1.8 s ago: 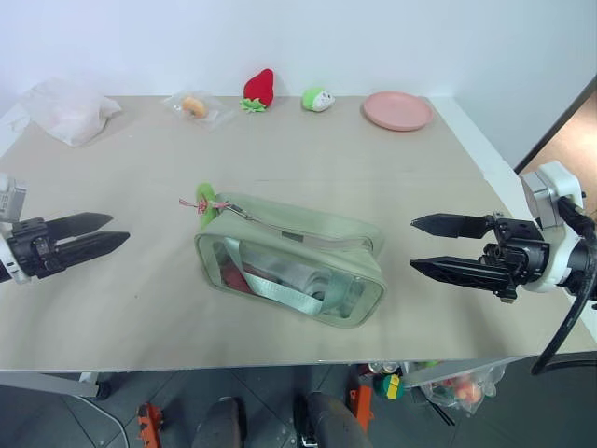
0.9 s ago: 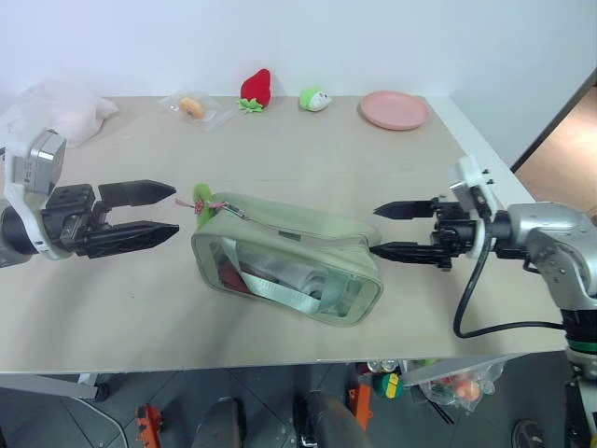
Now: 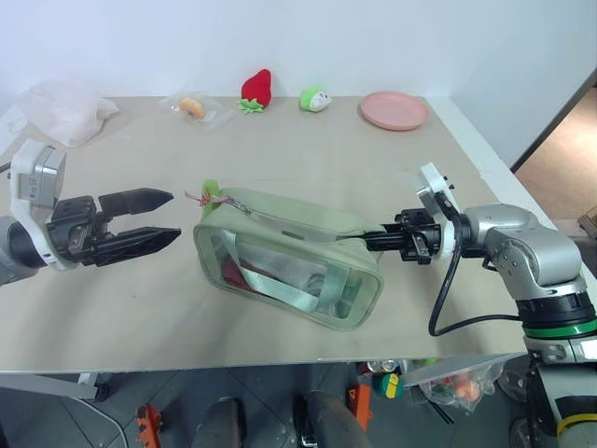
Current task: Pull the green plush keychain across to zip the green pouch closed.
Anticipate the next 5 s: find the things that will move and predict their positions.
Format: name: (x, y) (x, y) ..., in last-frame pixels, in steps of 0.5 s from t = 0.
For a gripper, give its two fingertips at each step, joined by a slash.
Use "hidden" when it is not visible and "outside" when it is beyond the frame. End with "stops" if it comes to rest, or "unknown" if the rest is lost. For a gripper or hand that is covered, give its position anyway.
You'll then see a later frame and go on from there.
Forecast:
green pouch with clear window: (289, 258) (285, 201) (273, 214) (260, 225) (252, 232) (254, 232) (256, 232) (257, 231) (252, 230) (248, 229) (245, 230)
green plush keychain: (210, 200) (203, 161) (200, 161) (183, 176) (170, 189) (172, 188) (175, 188) (176, 187) (175, 182) (172, 178) (167, 180)
left gripper: (173, 196)/(182, 231) (171, 192)/(178, 227) (155, 181)/(162, 213) (152, 176)/(159, 206) (151, 179)/(156, 208) (150, 185)/(156, 215) (149, 191)/(156, 222) (150, 194)/(156, 224) (151, 192)/(159, 222) (152, 190)/(162, 219) (152, 186)/(161, 217)
right gripper: (340, 231)/(337, 237) (333, 176)/(331, 182) (319, 187)/(317, 193) (312, 194)/(310, 201) (308, 197)/(307, 203) (310, 199)/(309, 206) (312, 202)/(311, 209) (312, 203)/(312, 210) (308, 203)/(307, 211) (303, 205)/(302, 212) (299, 199)/(298, 211)

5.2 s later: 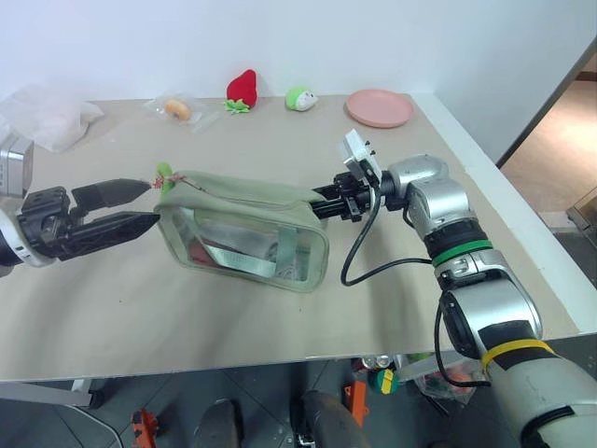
green plush keychain: (165, 181) (167, 182) (169, 183) (170, 183) (170, 183) (170, 183) (170, 183) (167, 185) (167, 180) (185, 174) (226, 175)
left gripper: (152, 185)/(160, 216) (152, 188)/(160, 218) (152, 191)/(160, 220) (155, 197)/(163, 225) (159, 203)/(167, 233) (157, 201)/(165, 231) (139, 197)/(150, 227) (136, 182)/(149, 187) (163, 186)/(169, 188) (189, 184)/(194, 186) (226, 181)/(230, 183)
right gripper: (297, 196)/(297, 211) (325, 198)/(326, 211) (354, 200)/(355, 212) (363, 208)/(363, 232) (354, 223)/(350, 268) (326, 226)/(321, 270) (312, 242)/(309, 250) (312, 242)/(307, 250) stops

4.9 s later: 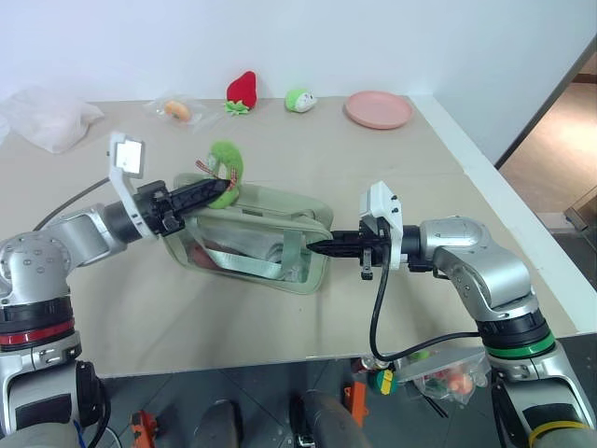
green pouch with clear window: (246, 233) (245, 232) (244, 232) (244, 233) (249, 236) (255, 238) (259, 238) (262, 238) stops
green plush keychain: (224, 175) (232, 175) (226, 180) (225, 181) (229, 182) (233, 184) (234, 187) stops
left gripper: (226, 180)/(230, 182) (225, 183)/(229, 186) (125, 198)/(135, 208) (161, 213)/(169, 224) (181, 224)/(187, 231) (188, 230)/(192, 233) (193, 231)/(196, 234) (196, 231)/(200, 234) stops
right gripper: (311, 239)/(306, 246) (310, 238)/(305, 245) (310, 238)/(305, 245) (310, 241)/(305, 248) (312, 240)/(307, 256) (314, 222)/(309, 252) (287, 180)/(278, 207) (263, 148)/(250, 174) (254, 156)/(244, 174) (245, 164)/(239, 174) (243, 171)/(231, 184)

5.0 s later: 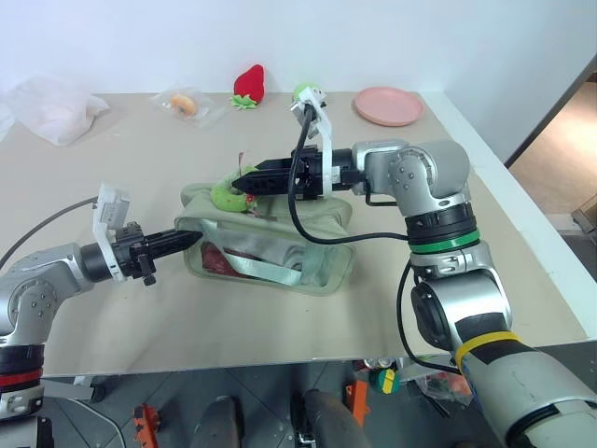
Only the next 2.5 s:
green plush keychain: (237, 190) (242, 187) (296, 175) (366, 192) (369, 243) (358, 257)
left gripper: (200, 231)/(203, 234) (200, 230)/(203, 232) (203, 230)/(207, 231) (207, 233)/(211, 235) (203, 230)/(210, 234) (192, 216)/(207, 225)
right gripper: (243, 171)/(231, 184) (247, 167)/(241, 173) (303, 155)/(299, 159) (372, 177)/(369, 182) (367, 216)/(361, 228) (378, 185)/(363, 214)

